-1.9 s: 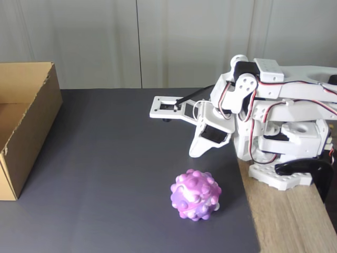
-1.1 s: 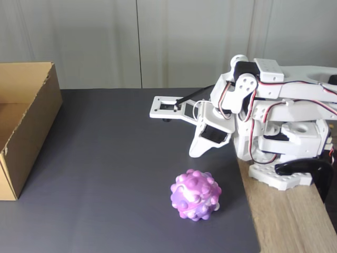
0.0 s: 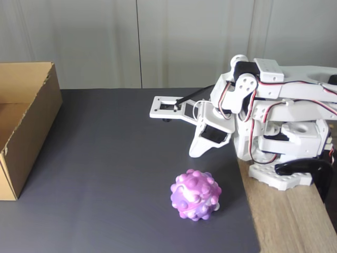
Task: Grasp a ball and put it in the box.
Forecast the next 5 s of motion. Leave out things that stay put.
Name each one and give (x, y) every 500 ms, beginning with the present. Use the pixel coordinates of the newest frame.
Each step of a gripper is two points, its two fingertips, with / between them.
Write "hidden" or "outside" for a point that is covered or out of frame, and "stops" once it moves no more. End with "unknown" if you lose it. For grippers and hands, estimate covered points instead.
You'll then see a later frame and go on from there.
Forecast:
gripper: (121, 95)/(121, 95) (121, 95)/(121, 95) (121, 95)/(121, 95) (121, 95)/(121, 95) (122, 90)/(122, 90) (125, 81)/(125, 83) (119, 39)/(119, 43) (89, 6)/(89, 7) (100, 63)/(101, 65) (109, 96)/(118, 122) (88, 110)/(108, 148)

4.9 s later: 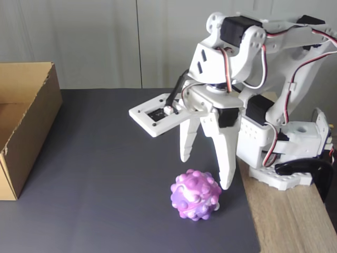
pink and purple bumpy ball: (196, 195) (196, 195) (196, 195) (194, 195) (189, 191) (172, 171) (108, 100) (60, 42) (24, 19) (3, 22) hidden
gripper: (91, 112)/(108, 145) (83, 123)/(109, 164) (84, 140)/(112, 176) (93, 155)/(118, 184) (92, 149)/(106, 168) (80, 108)/(87, 125) outside/(17, 5) outside outside outside outside

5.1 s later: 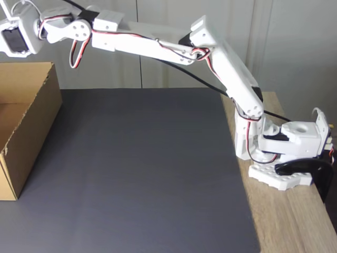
gripper: outside outside outside outside outside outside outside outside outside outside (120, 16)/(120, 16)

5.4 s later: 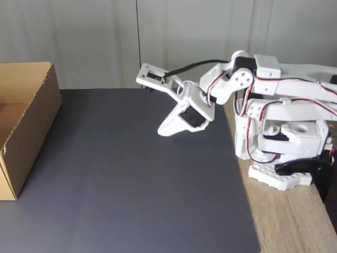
gripper: (118, 37)/(118, 37) (117, 75)/(117, 75) (120, 94)/(120, 94) (120, 97)/(120, 97) stops

